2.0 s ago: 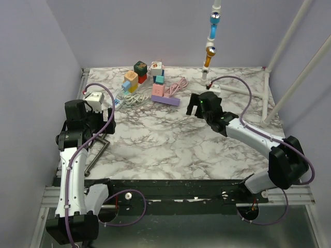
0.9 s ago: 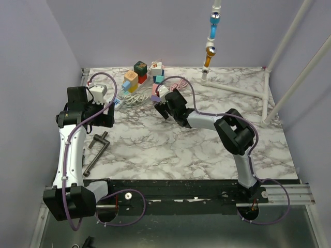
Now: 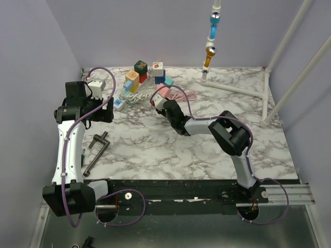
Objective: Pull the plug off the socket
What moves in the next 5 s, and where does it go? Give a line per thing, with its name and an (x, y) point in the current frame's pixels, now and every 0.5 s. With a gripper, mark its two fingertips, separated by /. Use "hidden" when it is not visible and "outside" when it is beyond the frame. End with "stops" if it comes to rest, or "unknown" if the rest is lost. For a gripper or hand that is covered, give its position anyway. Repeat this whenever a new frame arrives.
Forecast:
purple power strip: hidden hidden hidden hidden (175, 149) (175, 149) (175, 149) (176, 148) (176, 148) (177, 152) (182, 160)
pink cube socket: (163, 91) (171, 106) (177, 118) (176, 127) (176, 135) (176, 135) (176, 135) (177, 134) (176, 134) (176, 137) (180, 145)
teal plug: (169, 82) (178, 100) (185, 114) (184, 121) (184, 128) (184, 128) (184, 128) hidden hidden (185, 129) (189, 138)
white power strip with coloured cubes: (132, 89) (139, 95) (146, 102) (150, 105) (153, 109) (153, 109) (153, 109) (153, 109) (153, 109) (154, 110) (157, 115)
pink power strip with blue and white cubes: (160, 76) (170, 89) (179, 100) (183, 108) (186, 114) (186, 114) (186, 114) (186, 114) (186, 114) (187, 116) (190, 119)
coiled pink cable: (182, 96) (189, 118) (195, 132) (195, 141) (196, 149) (196, 149) (196, 149) (196, 148) hidden hidden hidden
coiled white cable: (138, 98) (142, 107) (148, 115) (150, 121) (151, 126) (151, 126) (151, 126) (151, 126) (151, 126) (152, 128) (156, 135)
robot's left gripper: (94, 113)/(113, 116) (92, 113)/(112, 116) (92, 116)/(112, 119) (98, 117)/(117, 122) (103, 116)/(121, 123) (110, 119)/(127, 127) (115, 121)/(130, 134) (115, 123)/(131, 136) (116, 123)/(131, 136) (126, 133)/(137, 150) (140, 135)/(148, 153)
robot's right gripper: (167, 109)/(170, 104) (169, 125)/(174, 121) (174, 149)/(180, 146) (168, 161)/(183, 153) (179, 118)/(197, 118) (174, 129)/(191, 129) (173, 134)/(189, 135) (171, 134)/(187, 135) (170, 134)/(186, 136) (175, 139)/(183, 139) (181, 149)/(190, 147)

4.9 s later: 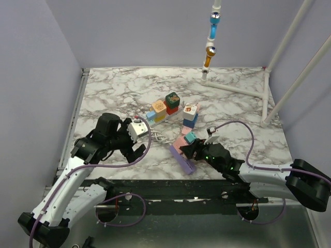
teal plug: (190, 137) (186, 138) (184, 140) (184, 138) (184, 138) (186, 138) (187, 138) stops
robot's left gripper: (135, 136)/(144, 154) (155, 139)/(157, 160) (165, 138)/(165, 157) (170, 132)/(170, 152) (155, 122)/(160, 140) (152, 128)/(157, 146) (165, 137)/(169, 150) (171, 134)/(176, 145) (174, 139)/(179, 151) (173, 140)/(180, 152) (175, 142)/(182, 154)
robot's right gripper: (181, 147)/(190, 146) (178, 149)/(187, 146) (176, 153)/(187, 148) (183, 154)/(195, 148) (172, 173)/(186, 163) (177, 167)/(186, 161) (177, 165)/(185, 162) (179, 165)/(186, 162) (177, 167)/(184, 162) (171, 166)/(188, 158) (184, 159)/(201, 156)

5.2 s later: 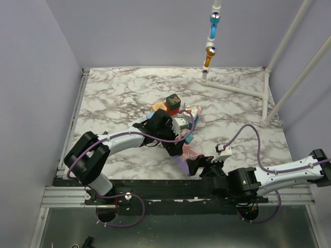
purple power strip: (180, 162) (180, 161) (179, 160) (169, 158) (163, 160) (163, 161) (166, 158) (167, 154) (166, 149) (164, 147) (163, 148)
teal plug: (189, 138) (188, 137) (187, 135) (177, 132) (173, 134) (172, 136) (173, 132) (173, 127) (173, 122) stops
pink power strip with blue and white cubes: (191, 121) (191, 121) (190, 120) (187, 120) (186, 121) (185, 123) (185, 122) (185, 119) stops
coiled pink cable: (200, 158) (199, 158) (198, 158) (187, 158) (181, 161) (183, 161) (185, 155) (184, 148) (182, 144) (181, 143) (182, 147)
robot's left gripper: (175, 140)/(183, 153) (179, 138)/(187, 150) (180, 141)/(186, 150) (168, 138)/(174, 147) (164, 141)/(168, 151) (166, 138)/(171, 148) (166, 136)/(171, 146) (167, 130)/(173, 139) (167, 124)/(174, 133) stops
robot's right gripper: (188, 159)/(204, 158) (192, 161)/(207, 161) (194, 160)/(209, 161) (199, 154)/(212, 157) (194, 138)/(204, 144) (182, 147)/(188, 148) (183, 158)/(184, 158) (181, 159)/(184, 160) (176, 154)/(179, 158) (171, 148)/(172, 154) (164, 155)/(168, 152)

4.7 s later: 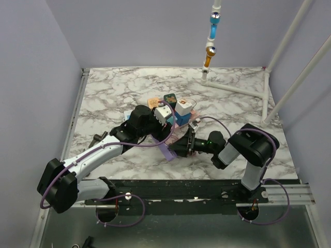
purple power strip: (163, 147) (163, 149) (166, 150) (169, 152) (171, 154) stops
pink cube socket: hidden hidden hidden (170, 118) (168, 130) (167, 141) hidden hidden hidden hidden hidden
teal plug: (171, 120) (174, 122) (175, 117) (177, 112) (174, 123) (172, 135) (173, 137) (173, 138) (174, 139) (177, 140) (182, 141)
coiled pink cable: (180, 143) (184, 150) (184, 148) (184, 146) (187, 147) (190, 150) stops
robot's left gripper: (165, 123)/(172, 132) (167, 124)/(174, 133) (166, 126)/(173, 135) (171, 113)/(179, 122) (167, 122)/(173, 134) (164, 136)/(168, 148) (165, 139)/(168, 151) (165, 139)/(168, 152) (166, 138)/(169, 151) (166, 140)/(168, 153) (149, 152)/(152, 164)
robot's right gripper: (169, 148)/(169, 152) (161, 153)/(168, 149) (161, 153)/(166, 151) (165, 160)/(172, 156) (168, 155)/(180, 149) (179, 147)/(192, 139) (167, 146)/(179, 140) (165, 144)/(171, 140) (167, 142)/(171, 140) (170, 143)/(174, 142) (178, 142)/(182, 140)

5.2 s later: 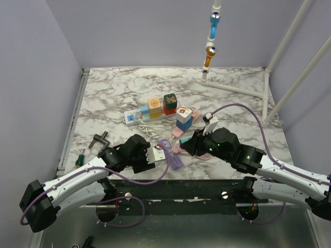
teal plug: (184, 141) (208, 129) (218, 130) (221, 136) (221, 136) (221, 136) hidden hidden hidden hidden hidden
robot's left gripper: (143, 154)/(146, 166) (128, 151)/(133, 161) (121, 150)/(127, 160) (119, 144)/(128, 159) (120, 131)/(132, 147) (121, 128)/(133, 144) (126, 131)/(133, 151) (153, 145)/(147, 161) (169, 134)/(161, 148) (171, 137)/(162, 148) (169, 144)/(159, 154)
robot's right gripper: (182, 144)/(186, 142) (206, 130)/(211, 132) (216, 129)/(221, 132) (218, 135)/(222, 138) (215, 132)/(226, 140) (220, 123)/(233, 131) (187, 136)/(200, 136) (185, 143)/(197, 144) (187, 143)/(199, 144) (190, 142)/(202, 144) (190, 143)/(202, 145)

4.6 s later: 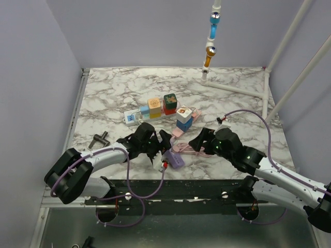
purple power strip: (172, 154) (173, 154) (174, 153) (175, 151) (177, 148) (177, 148) (176, 149) (176, 150) (176, 151) (175, 152) (174, 154)
coiled pink cable: (192, 149) (193, 149) (193, 148) (192, 145) (192, 140) (191, 139) (190, 139) (189, 140) (189, 141) (187, 142) (186, 144)
robot's left gripper: (171, 137)/(162, 148) (172, 141)/(162, 151) (170, 142)/(167, 145) (171, 134)/(169, 138) (170, 134)/(168, 137) (170, 135)/(168, 138) (170, 136)/(168, 139) (168, 139)/(166, 143) (169, 140)/(166, 143) (168, 139)/(166, 142) (166, 143)/(163, 147)
robot's right gripper: (190, 142)/(202, 144) (190, 143)/(202, 145) (189, 144)/(201, 146) (182, 146)/(193, 148) (177, 141)/(187, 144) (179, 142)/(187, 147) (178, 141)/(182, 146) (181, 144)/(182, 145) (178, 142)/(180, 148) (179, 143)/(179, 144) (178, 147)/(178, 147)

